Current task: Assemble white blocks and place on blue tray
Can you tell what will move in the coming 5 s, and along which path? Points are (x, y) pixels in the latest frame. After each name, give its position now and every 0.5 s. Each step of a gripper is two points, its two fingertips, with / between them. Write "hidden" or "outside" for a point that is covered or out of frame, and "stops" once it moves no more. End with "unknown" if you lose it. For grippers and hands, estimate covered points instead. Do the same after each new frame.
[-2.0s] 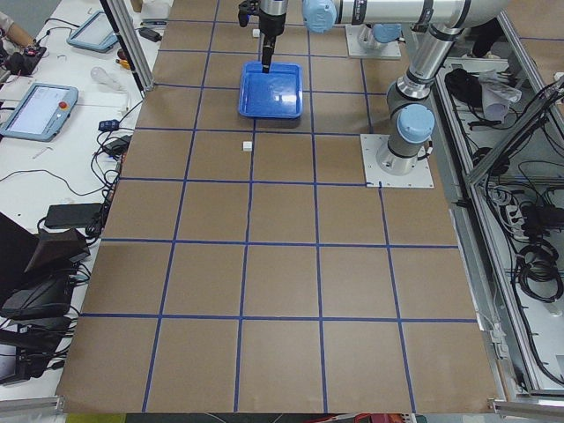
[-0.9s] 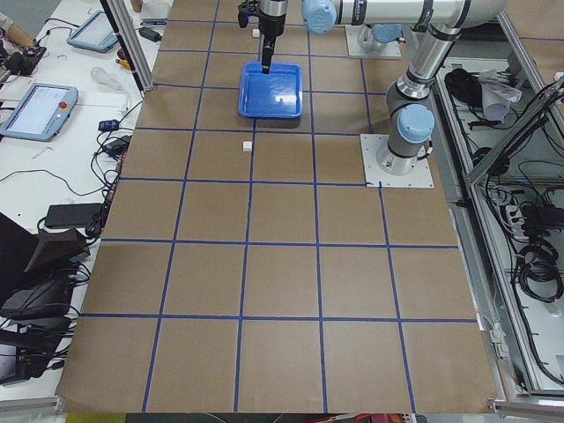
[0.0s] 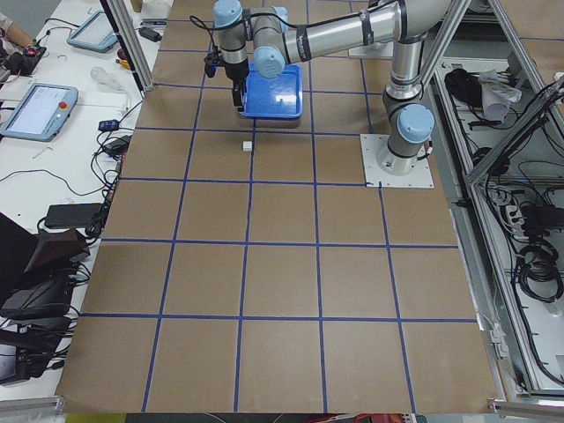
white block: (247, 146) (247, 146) (247, 146) (247, 144) (246, 140) (246, 136) (252, 121) (262, 100) (269, 86) (270, 89) (270, 91)
right gripper: (240, 111)/(241, 104) (241, 137)/(242, 129) (243, 149)/(244, 140) (244, 149)/(245, 142) (244, 145)/(245, 139) (244, 141)/(245, 136) (251, 126)/(251, 121) (261, 104)/(261, 100) (268, 91)/(268, 86) (269, 95)/(269, 88) (270, 98)/(270, 90)

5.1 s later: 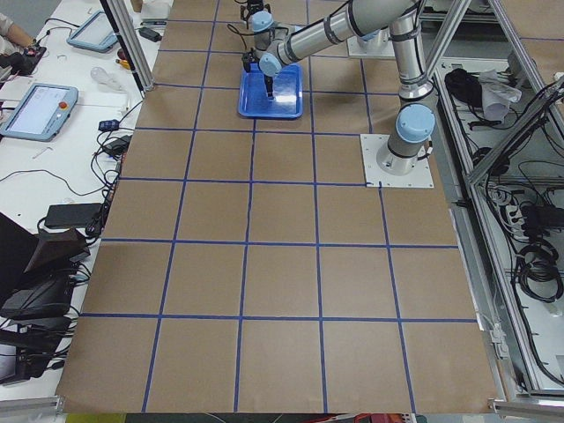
right gripper: (271, 99)/(271, 91) (262, 92)/(262, 85) (260, 94)/(260, 87) (259, 97)/(259, 90) (259, 96)/(259, 89) (259, 96)/(259, 89) (262, 97)/(262, 90) (264, 99)/(264, 92) stops
left gripper: (248, 31)/(263, 31) (249, 32)/(263, 32) (251, 33)/(261, 33) (252, 33)/(260, 33) (251, 31)/(259, 31) (251, 35)/(259, 35) (251, 45)/(259, 45) (251, 56)/(259, 56) (258, 67)/(266, 67) (262, 75)/(270, 75) (263, 78)/(271, 78)

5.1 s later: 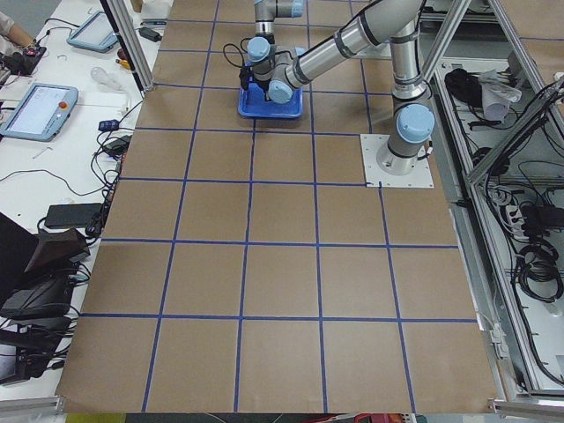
right gripper: (268, 99)/(268, 93) (268, 99)/(268, 93) (268, 99)/(268, 93) (268, 99)/(268, 93) (268, 98)/(268, 93) (269, 98)/(269, 92) (269, 98)/(269, 91) (266, 94)/(266, 86) (259, 87)/(259, 79) (252, 79)/(253, 72) (251, 72)/(251, 65)
left gripper: (264, 78)/(271, 78) (265, 81)/(272, 81) (265, 82)/(273, 82) (266, 83)/(274, 83) (264, 76)/(275, 76) (262, 70)/(276, 70) (259, 55)/(273, 55) (257, 45)/(271, 45) outside outside outside

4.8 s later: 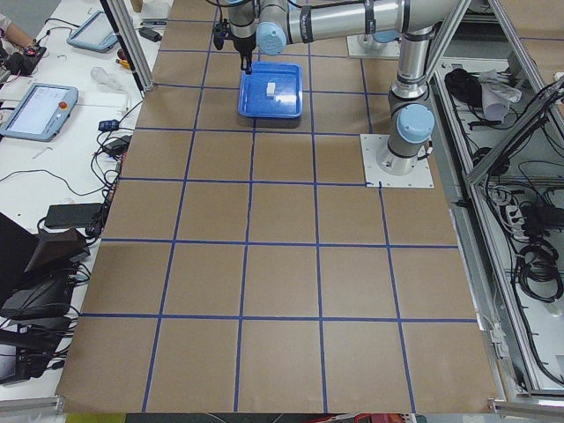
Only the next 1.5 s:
right gripper: (248, 74)/(248, 67) (256, 68)/(257, 61) (260, 68)/(261, 61) (262, 70)/(263, 63)

